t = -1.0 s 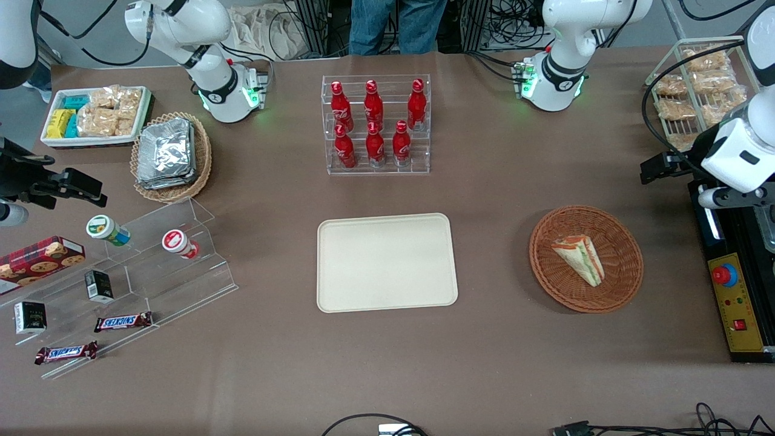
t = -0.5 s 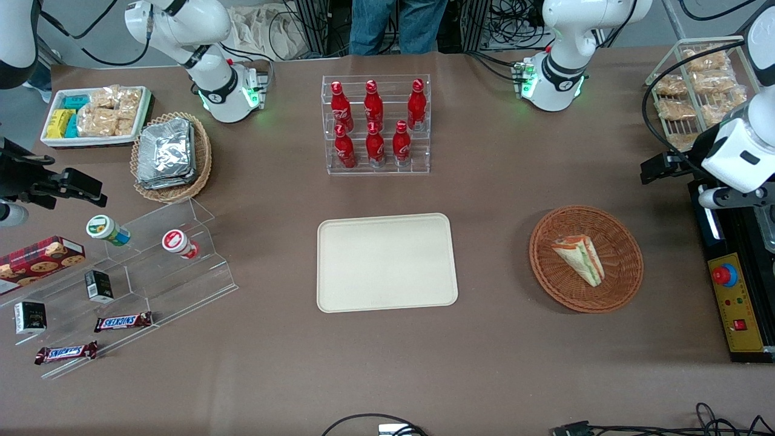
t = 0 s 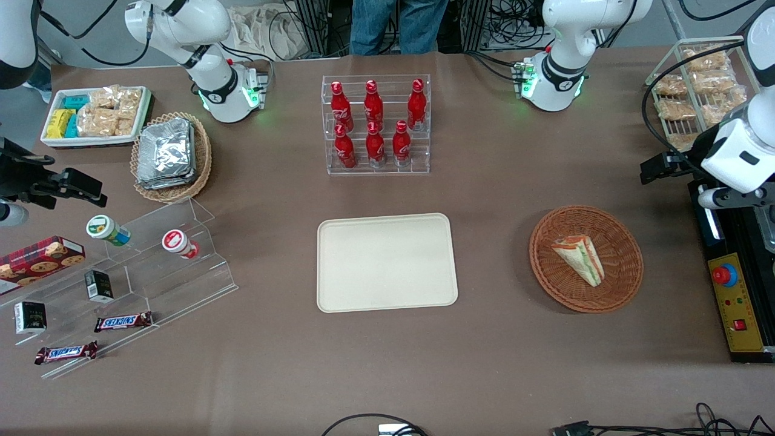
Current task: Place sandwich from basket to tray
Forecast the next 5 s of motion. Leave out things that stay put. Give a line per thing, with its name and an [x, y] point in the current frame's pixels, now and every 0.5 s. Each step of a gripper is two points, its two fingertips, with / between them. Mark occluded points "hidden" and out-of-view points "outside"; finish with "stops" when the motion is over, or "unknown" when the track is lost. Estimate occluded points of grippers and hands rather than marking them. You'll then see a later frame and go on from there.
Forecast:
triangular sandwich: [580, 258] [580, 258] [580, 258] [580, 258] [580, 258] [580, 257] [583, 253] [573, 246] [503, 246] [452, 251] [437, 257]
gripper: [644, 179]/[692, 175] [633, 187]/[675, 174] [609, 222]/[644, 204] [589, 248]/[618, 230] [570, 267]/[596, 250] [566, 264]/[587, 249] [577, 253]/[588, 247] [566, 245]/[575, 243] [491, 243]/[499, 244] [447, 248]/[454, 249] [432, 253]/[438, 253]

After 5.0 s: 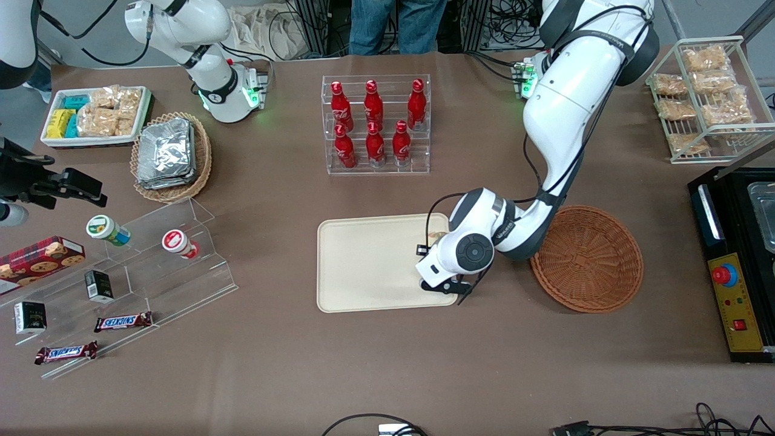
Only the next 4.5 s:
gripper: [432, 252]/[438, 253] [431, 263]/[457, 265] [513, 252]/[554, 250] [617, 202]/[666, 198] [634, 179]/[685, 174] [631, 175]/[679, 170] stops

